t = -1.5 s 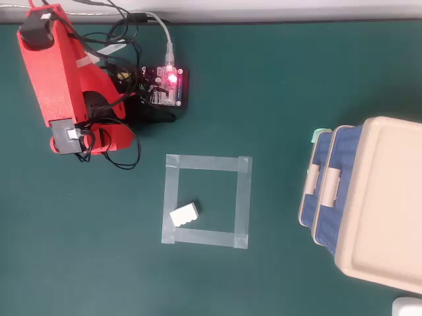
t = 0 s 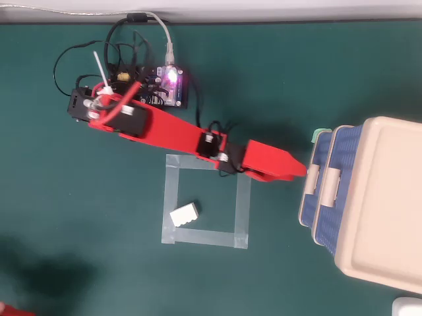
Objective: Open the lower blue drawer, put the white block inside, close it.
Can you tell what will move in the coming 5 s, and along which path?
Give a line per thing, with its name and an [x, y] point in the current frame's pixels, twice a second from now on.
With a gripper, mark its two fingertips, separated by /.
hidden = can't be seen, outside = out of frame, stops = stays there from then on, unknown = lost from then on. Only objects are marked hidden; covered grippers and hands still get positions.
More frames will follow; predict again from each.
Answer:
white block: [184, 215] [184, 215] [184, 215] [184, 215] [184, 215] [184, 215] [184, 215] [172, 215] [270, 175] [281, 178] hidden
blue drawer with beige handle: [349, 185] [324, 181] [300, 177] [290, 175] [290, 175] [290, 175] [290, 175] [290, 175] [290, 175] [290, 175] [310, 178]
gripper: [293, 176]/[301, 171] [315, 179]/[323, 176] [292, 177]/[294, 177] [242, 169]/[248, 169] [164, 185]/[177, 201] [175, 208]/[183, 225] [180, 206]/[188, 220] [171, 211]/[177, 219] [257, 179]/[266, 186] [275, 179]/[287, 187] [203, 155]/[223, 163]

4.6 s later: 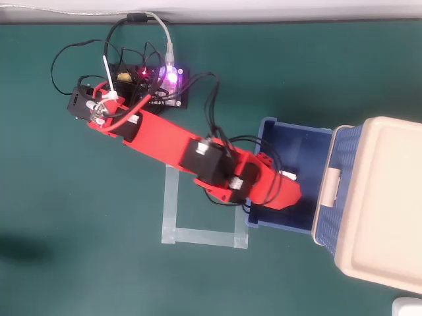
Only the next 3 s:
blue drawer with beige handle: [290, 175] [315, 179] [340, 183] [347, 185] stops
gripper: [274, 177]/[290, 189] [201, 155]/[222, 162] [268, 166]/[288, 171] [262, 162]/[285, 167] [107, 160]/[129, 163] [108, 137]/[127, 137] [105, 134]/[124, 134]

